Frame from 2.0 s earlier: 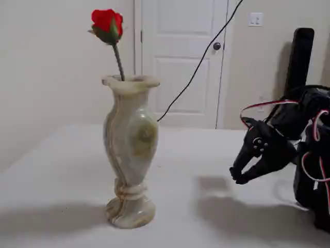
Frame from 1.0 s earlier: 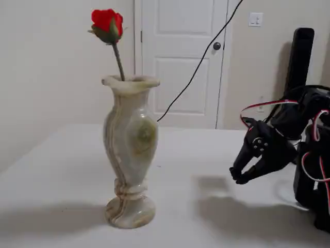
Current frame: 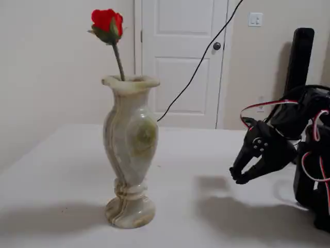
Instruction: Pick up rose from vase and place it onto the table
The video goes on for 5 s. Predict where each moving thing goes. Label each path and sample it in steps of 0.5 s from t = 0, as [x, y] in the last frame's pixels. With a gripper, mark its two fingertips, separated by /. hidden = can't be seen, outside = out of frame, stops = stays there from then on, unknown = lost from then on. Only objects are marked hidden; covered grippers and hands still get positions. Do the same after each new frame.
red rose with long stem: [119, 76] [119, 76] [119, 76] [119, 76] [123, 78] [136, 65] [149, 27] [206, 13] [213, 60] [200, 122] [187, 139]
gripper: [236, 181]/[236, 181] [227, 158]/[225, 158] [191, 43]/[189, 35] [139, 46]/[133, 41] [112, 57]/[103, 54] [112, 59]/[111, 59] outside outside [193, 41]/[193, 41] [183, 106]/[183, 106] [162, 133]/[162, 133]

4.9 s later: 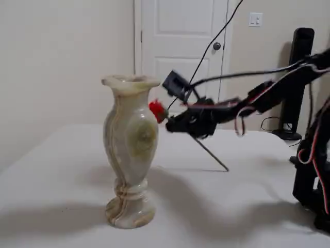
red rose with long stem: [188, 134] [182, 155] [178, 158] stops
gripper: [165, 126]/[165, 126] [157, 155]/[155, 159] [157, 145]/[140, 168] [154, 135]/[145, 143] [167, 114]/[166, 114] [198, 137]/[198, 137] [223, 172]/[223, 172] [230, 186]/[230, 186] stops

